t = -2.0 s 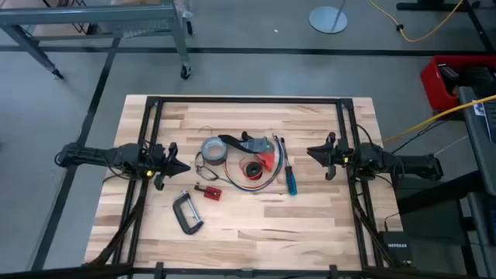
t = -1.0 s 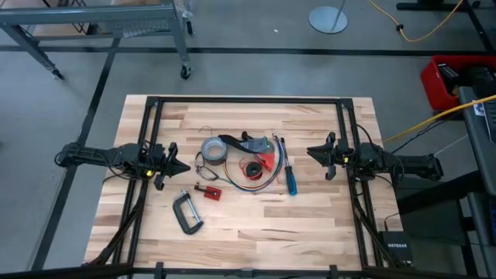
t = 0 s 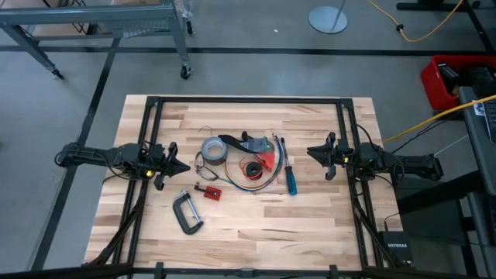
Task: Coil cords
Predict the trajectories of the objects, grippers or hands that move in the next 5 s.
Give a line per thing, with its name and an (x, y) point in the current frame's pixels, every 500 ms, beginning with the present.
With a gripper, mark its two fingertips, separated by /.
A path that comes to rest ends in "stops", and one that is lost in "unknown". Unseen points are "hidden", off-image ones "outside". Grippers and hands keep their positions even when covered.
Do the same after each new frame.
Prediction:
robot's left gripper: (191, 169)/(191, 169) (182, 157)/(182, 157) (192, 149)/(190, 153) (207, 152)/(206, 157) (222, 157)/(224, 162) (224, 159)/(227, 162) (228, 169)/(232, 169) (241, 174)/(246, 174) (243, 174)/(248, 172) (243, 174)/(248, 171) (251, 169)/(256, 166)

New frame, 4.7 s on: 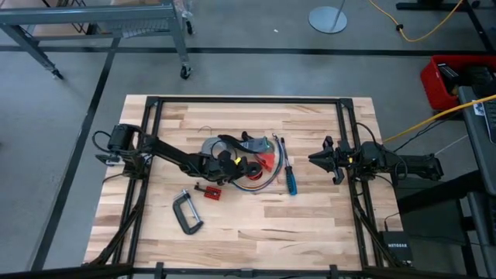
black spool of red wire: (253, 170) (255, 170) (258, 168) (261, 156) (261, 139) (260, 139) (261, 142) (261, 144) (259, 146) (255, 150) (255, 150)
robot's left gripper: (246, 174)/(251, 170) (250, 169)/(255, 166) (255, 169)/(255, 169) (261, 162)/(261, 162) (252, 131)/(252, 131) (256, 146)/(256, 146) (256, 147)/(256, 147) (256, 148)/(256, 148) (256, 152)/(256, 152) (252, 155)/(252, 155) (252, 154)/(252, 154)
robot's right gripper: (309, 161)/(308, 158) (309, 161)/(308, 158) (309, 161)/(308, 158) (310, 165)/(309, 162) (311, 163)/(310, 160) (308, 153)/(307, 150) (289, 157)/(288, 154) (271, 165)/(270, 162) (269, 159)/(269, 158) (272, 164)/(272, 164) (273, 165)/(273, 163)

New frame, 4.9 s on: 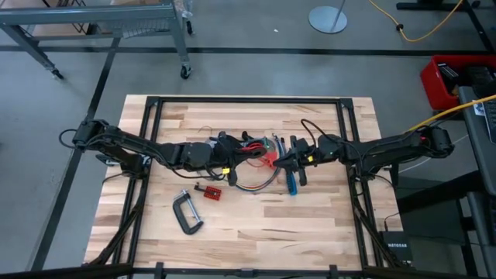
black spool of red wire: (255, 150) (256, 149) (257, 149) (257, 149) (254, 154) (250, 160) (246, 170) (249, 179) (257, 177) (258, 150) (237, 152)
robot's left gripper: (252, 154)/(252, 154) (253, 154)/(253, 154) (254, 153)/(254, 153) (254, 153)/(254, 153) (253, 156)/(253, 156) (247, 164)/(247, 164) (243, 173)/(243, 173) (244, 182)/(244, 182) (251, 178)/(251, 179) (253, 155)/(253, 155) (232, 154)/(232, 154)
robot's right gripper: (273, 165)/(273, 163) (272, 166)/(271, 157) (265, 165)/(264, 156) (256, 166)/(256, 163) (261, 177)/(261, 177) (264, 181)/(263, 181) (265, 172)/(265, 172) (263, 155)/(263, 155) (260, 151)/(260, 151) (267, 174)/(267, 174) (276, 186)/(276, 186)

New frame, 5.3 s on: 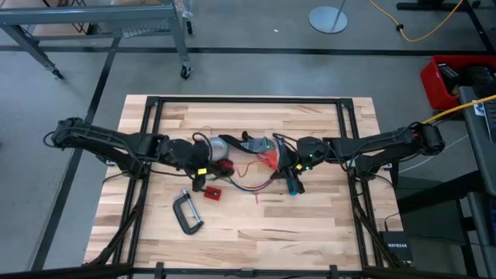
black spool of red wire: (225, 167) (236, 191) (241, 176) (245, 162) (250, 148) (230, 150) (218, 174) (229, 176) (240, 178) (245, 170) (241, 147)
robot's left gripper: (220, 171)/(220, 171) (232, 192)/(232, 192) (242, 192)/(242, 192) (245, 180)/(245, 180) (247, 153)/(247, 153) (224, 152)/(224, 152) (214, 176)/(214, 176) (228, 200)/(228, 200) (237, 192)/(237, 192) (237, 173)/(237, 173) (235, 150)/(235, 150)
robot's right gripper: (270, 177)/(270, 177) (261, 150)/(261, 150) (263, 157)/(263, 157) (262, 180)/(262, 180) (267, 199)/(267, 199) (268, 197)/(268, 196) (258, 172)/(258, 172) (247, 135)/(247, 135) (259, 148)/(259, 148) (269, 161)/(269, 161) (273, 162)/(273, 162)

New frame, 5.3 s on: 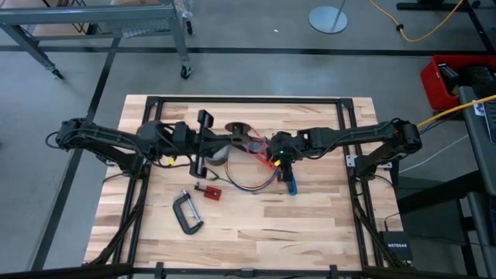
black spool of red wire: (239, 133) (235, 122) (232, 107) (237, 111) (250, 127) (265, 156) (266, 163) stops
robot's left gripper: (230, 139)/(230, 139) (229, 129)/(229, 129) (227, 115)/(227, 115) (232, 119)/(232, 119) (245, 133)/(245, 133) (260, 160)/(260, 160) (260, 168)/(260, 168) (260, 168)/(260, 168) (260, 168)/(260, 168) (260, 168)/(259, 168) (256, 159)/(256, 162)
robot's right gripper: (272, 163)/(272, 161) (278, 171)/(278, 163) (309, 165)/(311, 155) (320, 162)/(323, 152) (293, 153)/(296, 143) (282, 157)/(285, 147) (276, 166)/(274, 155) (275, 163)/(273, 152) (269, 165)/(267, 155) (267, 159)/(267, 159) (267, 159)/(267, 159)

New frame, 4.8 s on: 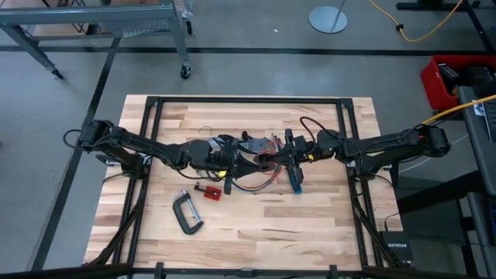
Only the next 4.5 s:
black spool of red wire: (264, 162) (264, 162) (274, 151) (280, 151) (284, 147) (287, 146) (289, 147) (288, 149) (286, 150) (284, 150)
robot's left gripper: (259, 167)/(259, 169) (247, 152)/(247, 157) (245, 157)/(245, 162) (252, 150)/(253, 154) (262, 144)/(263, 148) (269, 142)/(270, 146) (274, 139)/(275, 144) stops
robot's right gripper: (267, 159)/(267, 159) (267, 158)/(267, 158) (276, 146)/(275, 146) (280, 148)/(280, 148) (285, 144)/(285, 143) (288, 143)/(288, 143) (286, 142)/(285, 142) (288, 144)/(288, 144) (288, 146)/(288, 146) (282, 147)/(282, 146)

